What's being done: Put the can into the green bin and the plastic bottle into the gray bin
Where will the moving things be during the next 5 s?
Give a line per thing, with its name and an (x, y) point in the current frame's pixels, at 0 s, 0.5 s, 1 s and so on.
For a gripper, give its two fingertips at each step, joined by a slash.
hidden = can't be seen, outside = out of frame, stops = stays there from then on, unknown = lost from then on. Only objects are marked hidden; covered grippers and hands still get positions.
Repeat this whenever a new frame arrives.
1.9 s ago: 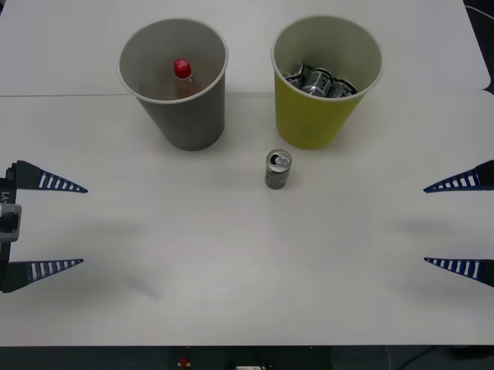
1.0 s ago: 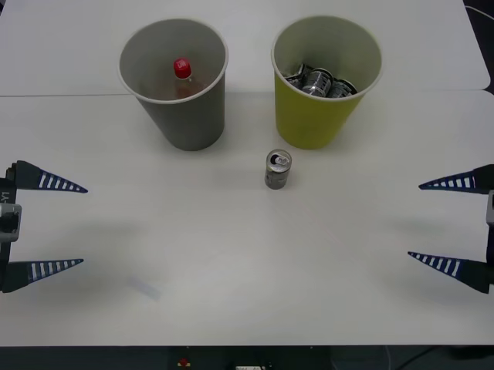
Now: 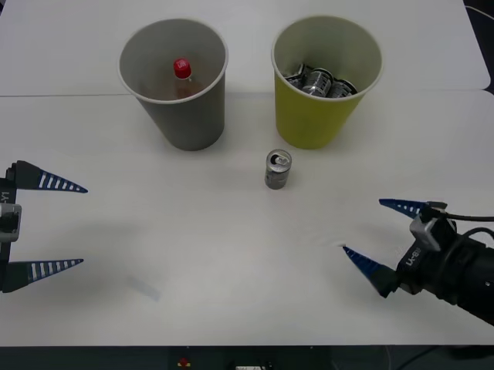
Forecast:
dark soda can: (278, 170) (278, 170) (278, 170) (278, 170) (278, 170) (278, 170) (278, 170) (277, 168) (275, 166) (286, 168) (312, 174)
robot's right gripper: (348, 247)/(382, 204) (329, 235)/(371, 203) (311, 229)/(355, 204) (294, 222)/(335, 200) (277, 209)/(318, 189) (261, 194)/(301, 177) (249, 179)/(290, 163) (247, 172)/(281, 159) (262, 164)/(267, 163) (274, 164)/(277, 163) (300, 174)/(303, 172)

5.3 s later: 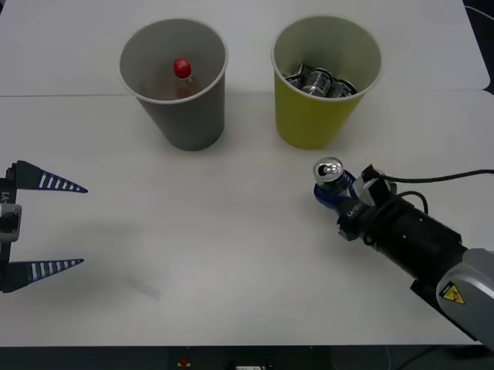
dark soda can: (329, 179) (360, 165) (392, 152) (415, 120) (414, 78) (392, 51) (361, 35) (340, 30) (323, 46) (308, 62) (308, 62)
robot's right gripper: (317, 178)/(320, 176) (349, 178)/(352, 175) (380, 163)/(383, 161) (397, 123)/(400, 121) (396, 82)/(398, 80) (377, 59)/(380, 57) (347, 43)/(350, 42) (327, 38)/(330, 36) (313, 47)/(344, 26) (332, 44)/(365, 18) (371, 64)/(396, 26)

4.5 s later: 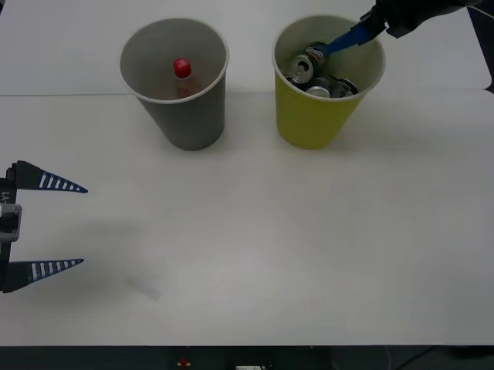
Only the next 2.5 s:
robot's right gripper: (329, 44)/(362, 18) (368, 62)/(394, 25) (408, 113)/(424, 59) (429, 170)/(436, 108) (432, 226)/(433, 160) (437, 248)/(436, 182)

